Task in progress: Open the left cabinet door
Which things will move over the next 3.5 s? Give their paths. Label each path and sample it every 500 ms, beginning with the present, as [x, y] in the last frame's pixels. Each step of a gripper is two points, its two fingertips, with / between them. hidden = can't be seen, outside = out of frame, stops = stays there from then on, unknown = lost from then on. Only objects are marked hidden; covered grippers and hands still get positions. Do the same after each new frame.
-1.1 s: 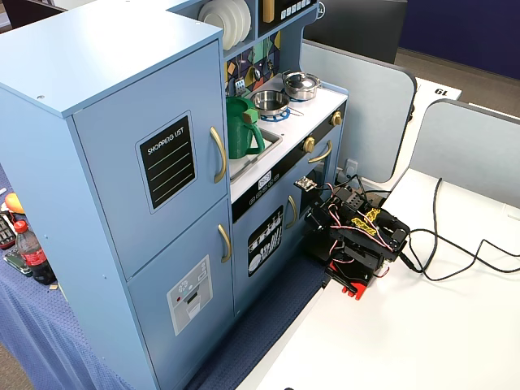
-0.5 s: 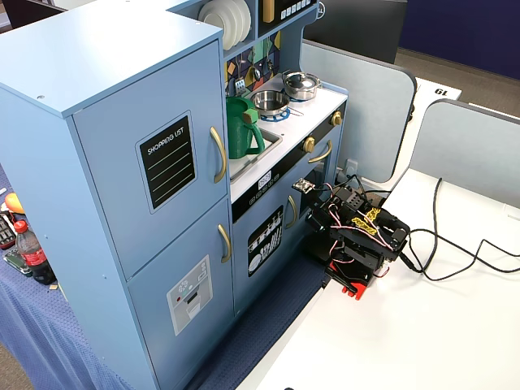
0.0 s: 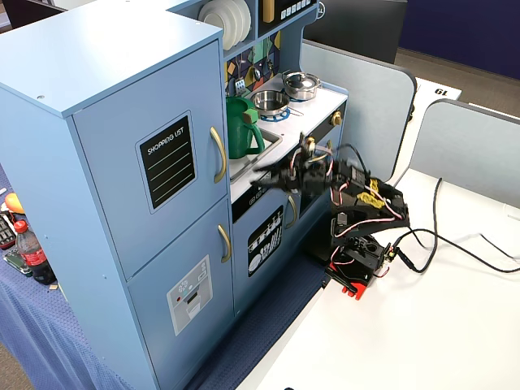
blue cabinet door with shopping list: [162, 154] [162, 154] [162, 154] [169, 159] [173, 163] [180, 170] [188, 179] [192, 187]
black robot gripper: [250, 183]/[253, 170] [233, 158]/[235, 138] [219, 164]/[222, 145] [229, 188]/[224, 166] [263, 174]/[260, 158] [264, 189]/[261, 172] [255, 213]/[252, 194] [262, 209]/[260, 194]

